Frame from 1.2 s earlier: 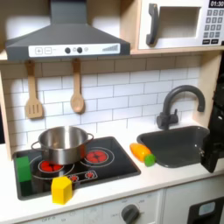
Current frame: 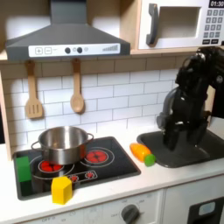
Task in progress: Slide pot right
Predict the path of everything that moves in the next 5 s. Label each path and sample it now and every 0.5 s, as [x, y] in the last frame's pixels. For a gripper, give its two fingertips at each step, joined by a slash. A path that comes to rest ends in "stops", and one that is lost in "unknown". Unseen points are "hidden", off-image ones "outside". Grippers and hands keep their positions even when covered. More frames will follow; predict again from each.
gripper: [169, 146]/[188, 142] [146, 142]/[164, 136] [126, 136]/[144, 131] [112, 137]/[129, 132] [96, 134]/[114, 129] [88, 131]/[105, 126] [81, 129]/[98, 124] [74, 129]/[91, 125] [68, 129]/[84, 125] [63, 131]/[80, 127] [60, 132]/[77, 130]

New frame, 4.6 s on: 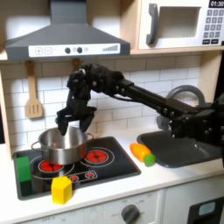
silver pot: [63, 145] [63, 145] [63, 145] [63, 145] [65, 145] [67, 145] [74, 145] [81, 144] [87, 143] [94, 142] [98, 141]
gripper: [62, 131]/[79, 128] [59, 133]/[77, 130] [59, 136]/[76, 133] [61, 136]/[78, 133] [62, 138]/[79, 136] [63, 141]/[80, 139] [72, 145]/[88, 142] [77, 143]/[93, 140] [84, 140]/[100, 137] [94, 138]/[111, 136] [99, 137]/[115, 135]

